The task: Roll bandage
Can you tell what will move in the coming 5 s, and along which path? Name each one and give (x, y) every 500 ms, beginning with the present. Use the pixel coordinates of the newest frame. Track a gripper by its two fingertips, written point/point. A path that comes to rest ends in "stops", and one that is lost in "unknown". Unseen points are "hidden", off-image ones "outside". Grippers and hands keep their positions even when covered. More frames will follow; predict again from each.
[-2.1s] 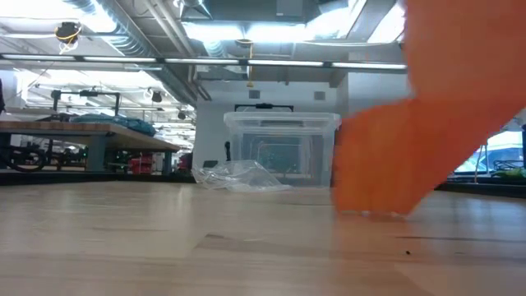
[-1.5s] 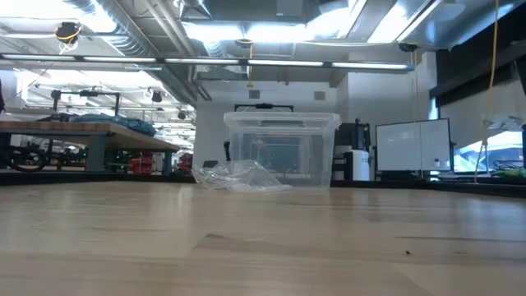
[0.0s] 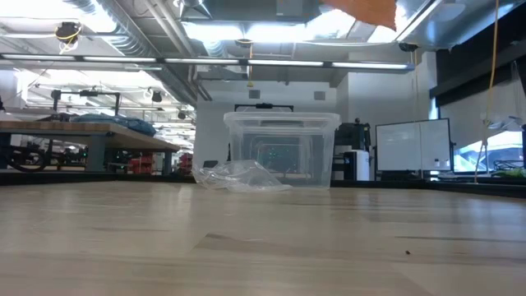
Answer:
orange bandage: (366, 8) (355, 20) (344, 31) (311, 45) (330, 48) (329, 51) (329, 52) (333, 46) (337, 44) (341, 43) (346, 56)
robot's right gripper: outside (306, 54)/(309, 62) outside/(313, 18) outside/(341, 9) outside outside outside outside/(370, 30) outside outside outside

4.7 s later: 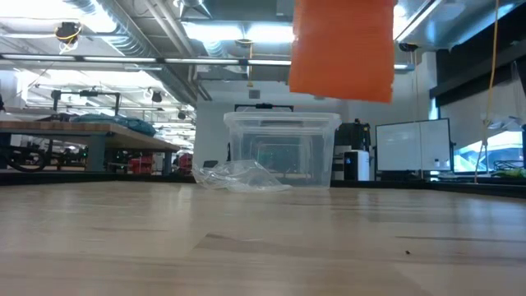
orange bandage: (343, 43) (348, 64) (353, 86) (360, 103) (371, 103) (369, 103) (370, 102) (369, 100) (362, 99) (349, 99) (345, 99)
robot's right gripper: outside (348, 0)/(349, 1) outside/(374, 2) outside outside/(408, 18) (367, 23)/(363, 37) (345, 41)/(345, 41) (331, 43)/(331, 44) (338, 22)/(335, 37) (360, 40)/(351, 55) (347, 69)/(346, 76)

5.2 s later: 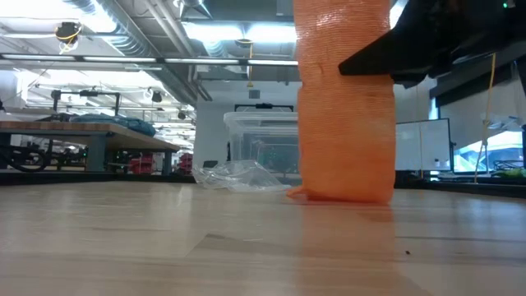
orange bandage: (345, 99) (352, 97) (368, 106) (385, 115) (405, 107) (427, 94) (438, 78) (413, 34) (367, 6) (329, 7) (346, 3)
robot's right gripper: (340, 71)/(340, 76) (348, 59)/(347, 60) outside (364, 11)/(364, 12) outside outside outside outside outside outside outside

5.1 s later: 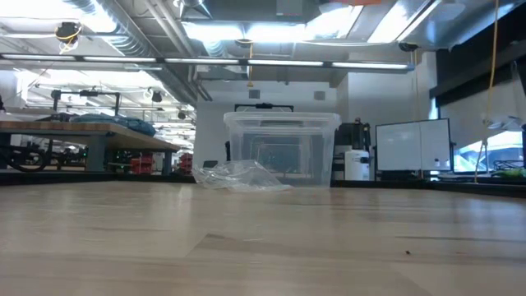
orange bandage: (349, 2) (329, 28) (311, 55) (313, 58) (312, 58) (309, 61) (306, 63) (307, 61) (312, 53) (317, 45) (319, 40)
robot's left gripper: outside outside (280, 8)/(280, 8) (280, 8)/(280, 8) (280, 8)/(280, 8) (280, 8)/(280, 8) (280, 8)/(280, 8) (280, 9)/(280, 9) outside outside outside
robot's right gripper: outside (281, 52)/(287, 58) (292, 29)/(299, 48) outside/(301, 5) (309, 4)/(315, 30) outside outside/(355, 14) outside/(313, 4) outside (392, 14)/(382, 38) (352, 52)/(346, 74)

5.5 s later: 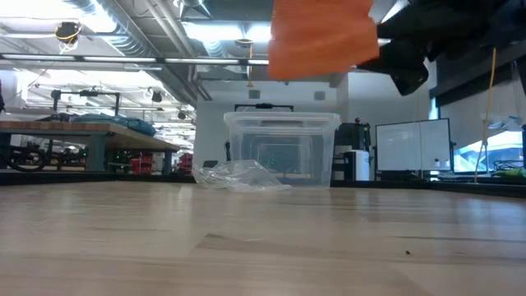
orange bandage: (322, 35) (314, 47) (316, 46) (317, 45) (317, 42) (318, 34) (320, 29) (322, 34) (325, 39) (317, 75) (313, 98)
robot's right gripper: (371, 36)/(356, 65) (386, 62)/(371, 88) (363, 24)/(351, 53) (337, 32)/(330, 58) outside outside outside (326, 39)/(327, 39) (328, 35)/(330, 43) outside/(365, 31) outside/(388, 19)

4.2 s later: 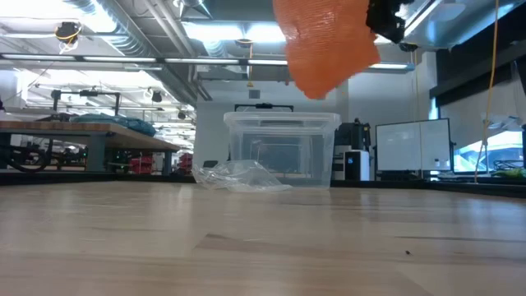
orange bandage: (325, 41) (311, 97) (315, 98) (320, 97) (324, 98) (326, 99) (325, 99) (335, 101) (362, 108) (389, 115) (404, 39)
robot's right gripper: (342, 19)/(346, 40) outside/(371, 26) outside outside (401, 17)/(384, 44) (362, 56)/(352, 76) (318, 73)/(313, 87) (321, 88)/(320, 90) (343, 34)/(342, 36) outside outside

